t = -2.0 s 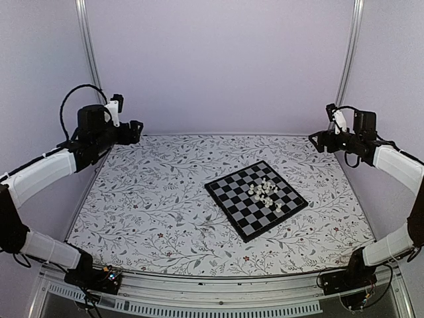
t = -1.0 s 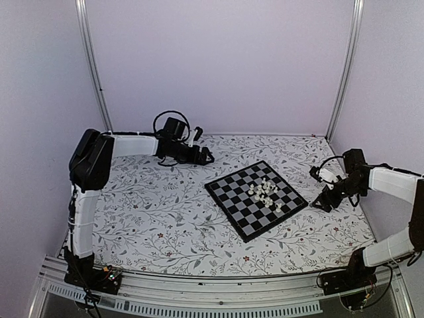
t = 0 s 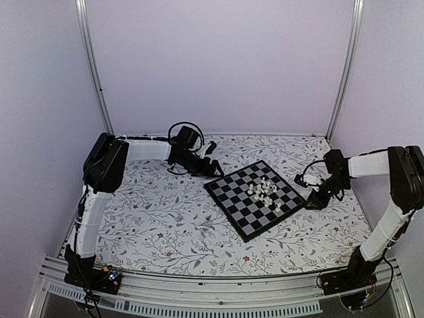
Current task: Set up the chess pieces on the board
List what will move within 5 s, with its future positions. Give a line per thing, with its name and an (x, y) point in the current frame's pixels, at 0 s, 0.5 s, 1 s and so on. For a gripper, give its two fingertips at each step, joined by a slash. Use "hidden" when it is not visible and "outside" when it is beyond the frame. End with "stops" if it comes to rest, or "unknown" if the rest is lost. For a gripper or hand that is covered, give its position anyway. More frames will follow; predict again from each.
black and grey chessboard: (255, 200) (246, 201) (234, 203) (227, 202) stops
tall white chess piece: (250, 189) (243, 191) (231, 196) (223, 196) (223, 195) (223, 195) (223, 195) (223, 195) (222, 194) (218, 193) (228, 208)
tall white chess piece: (257, 191) (249, 191) (237, 195) (228, 193) stops
white chess bishop: (256, 196) (250, 196) (239, 199) (231, 198) stops
white chess rook: (278, 207) (274, 204) (265, 201) (256, 197) (256, 190) stops
white chess knight: (259, 187) (250, 187) (236, 189) (226, 189) stops
small white chess piece: (267, 203) (263, 202) (253, 202) (245, 199) (245, 194) stops
robot's left gripper: (210, 176)/(223, 176) (202, 190)/(216, 190) (187, 205)/(202, 205) (178, 216)/(194, 217) (186, 224)/(202, 226) (183, 185)/(199, 191) (207, 182)/(219, 190) (217, 186)/(227, 194) (221, 192)/(224, 194) (216, 185)/(218, 187) (229, 206)/(231, 208)
robot's right gripper: (306, 207)/(310, 200) (298, 200)/(301, 193) (282, 194)/(284, 187) (271, 189)/(273, 183) (266, 187)/(269, 181) (274, 184)/(280, 173) (281, 178)/(288, 166) (282, 178)/(290, 166) (283, 179)/(290, 167) stops

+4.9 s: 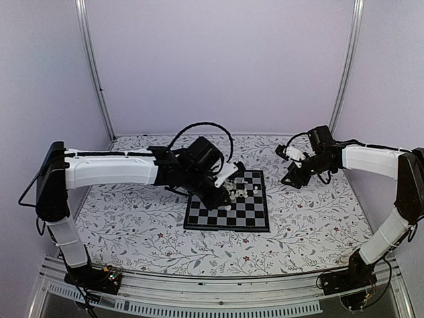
tall white chess piece: (227, 205) (232, 218) stops
tall white chess piece: (228, 192) hidden hidden hidden hidden (228, 192) (228, 192) (227, 194) (222, 200) (218, 206) (218, 215)
robot's left gripper: (227, 201)/(229, 203) (233, 217)/(235, 219) (233, 213)/(235, 216) (232, 216)/(234, 218) (230, 202)/(237, 211) (225, 179)/(231, 184) (225, 183)/(231, 188) (226, 187)/(229, 190) (221, 185)/(224, 186) (216, 200)/(218, 202) (218, 213)/(220, 215)

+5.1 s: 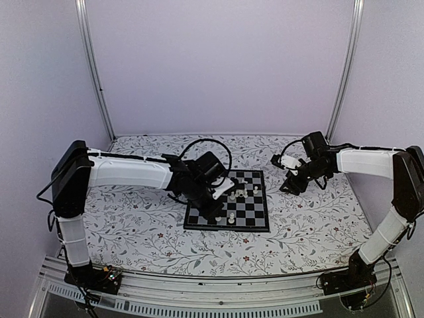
white chess bishop: (233, 196) (233, 196) (233, 196) (233, 196) (233, 196) (233, 196) (232, 196) (226, 197) (206, 204) (208, 214) (210, 219)
robot's left gripper: (218, 213)/(220, 216) (221, 215)/(222, 218) (221, 215)/(223, 218) (222, 202)/(228, 209) (228, 180)/(235, 186) (229, 187)/(235, 192) (230, 192)/(233, 195) (225, 191)/(227, 193) (205, 204)/(206, 205) (209, 213)/(211, 215) (211, 217)/(212, 219)

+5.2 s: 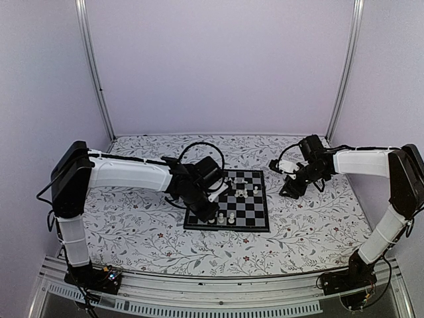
white chess rook: (256, 190) (256, 190) (256, 190) (256, 190) (255, 190) (258, 191) (262, 198) (260, 214) (259, 222) stops
robot's left gripper: (211, 216)/(213, 219) (206, 213)/(213, 219) (212, 146)/(223, 154) (196, 147)/(206, 151) (198, 148)/(208, 152) (199, 147)/(208, 151) (198, 147)/(207, 151) (197, 147)/(206, 151) (197, 147)/(206, 151) (201, 152)/(209, 156) (221, 175)/(227, 179)
robot's right gripper: (280, 194)/(286, 181) (279, 195)/(284, 182) (262, 172)/(267, 163) (254, 190)/(258, 182) (255, 191)/(257, 187) (255, 189)/(256, 188) (262, 207)/(262, 206) (259, 222)/(259, 220) (259, 222)/(259, 218) (264, 209)/(265, 200) (276, 195)/(279, 187)

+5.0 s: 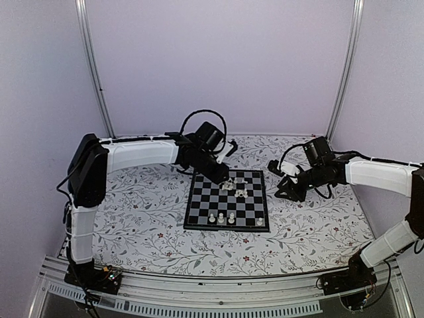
white chess knight: (225, 187) (225, 187) (225, 187) (226, 186) (227, 185) (226, 184) (214, 180) (199, 203) (205, 215) stops
robot's left gripper: (220, 174)/(227, 178) (222, 179)/(228, 184) (222, 183)/(228, 187) (223, 182)/(228, 185) (221, 181)/(225, 183) (222, 182)/(224, 183) (214, 176)/(216, 176) (196, 204)/(197, 205) (204, 213)/(205, 214) (203, 216)/(205, 217) (202, 216)/(203, 217)

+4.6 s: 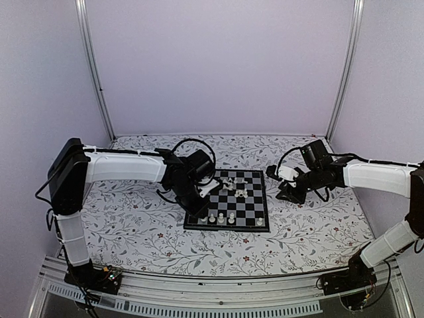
robot's left gripper: (203, 216)/(204, 217) (202, 216)/(203, 217) (198, 215)/(204, 220) (209, 178)/(212, 181) (203, 210)/(203, 210) (204, 213)/(204, 213) (200, 214)/(200, 214) (199, 154)/(208, 159) (184, 142)/(195, 146) (187, 142)/(198, 146) (188, 142)/(198, 146)
robot's right gripper: (277, 198)/(279, 189) (277, 198)/(279, 189) (276, 198)/(279, 189) (266, 175)/(269, 166) (262, 183)/(265, 176) (261, 185)/(264, 177) (261, 186)/(263, 179) (253, 184)/(256, 176) (247, 199)/(249, 192) (246, 196)/(248, 192) (249, 196)/(249, 195)

